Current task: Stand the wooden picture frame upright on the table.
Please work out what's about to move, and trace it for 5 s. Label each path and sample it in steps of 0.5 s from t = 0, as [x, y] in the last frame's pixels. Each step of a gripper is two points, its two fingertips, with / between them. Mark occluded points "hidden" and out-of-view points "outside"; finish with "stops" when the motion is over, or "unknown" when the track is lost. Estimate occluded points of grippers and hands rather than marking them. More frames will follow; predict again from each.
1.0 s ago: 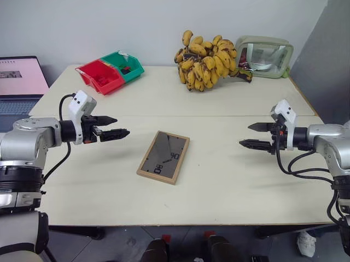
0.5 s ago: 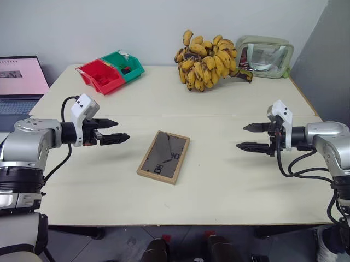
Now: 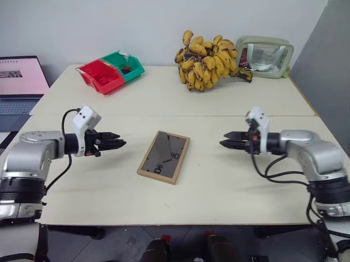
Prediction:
wooden picture frame: [165, 157] [171, 156] [178, 155] [182, 155] [182, 155] [183, 156] [182, 159] [179, 159] [173, 150] [171, 127] [175, 121]
left gripper: [120, 136]/[126, 142] [139, 147]/[143, 151] [158, 157]/[160, 159] [162, 159]/[165, 159] [161, 161]/[165, 157] [165, 165]/[172, 158] [179, 170]/[186, 166] [182, 171]/[188, 168] [176, 166]/[179, 164] [166, 148]/[169, 147] [171, 144]/[174, 143]
right gripper: [224, 135]/[219, 142] [209, 138]/[206, 143] [195, 141]/[194, 143] [202, 142]/[201, 143] [208, 143]/[207, 144] [200, 147]/[199, 148] [197, 147]/[196, 148] [195, 148]/[194, 150] [213, 141]/[212, 143] [193, 97]/[188, 110] [185, 109]/[163, 134]

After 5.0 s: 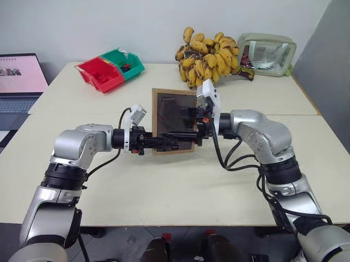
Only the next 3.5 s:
wooden picture frame: [175, 121] [174, 128] [178, 128] [187, 136] [190, 141] [192, 147] [182, 89] [175, 110]
left gripper: [171, 144]/[174, 143] [169, 149]/[172, 149] [173, 150]/[177, 148] [180, 156]/[184, 155] [177, 156]/[180, 154] [166, 149]/[167, 143] [120, 129]/[138, 142] [117, 126]/[137, 142]
right gripper: [185, 109]/[163, 134] [212, 117]/[204, 140] [227, 105]/[222, 131] [206, 105]/[205, 124] [198, 119]/[204, 130] [202, 126]/[205, 131] [196, 98]/[190, 103] [182, 126]/[177, 127]

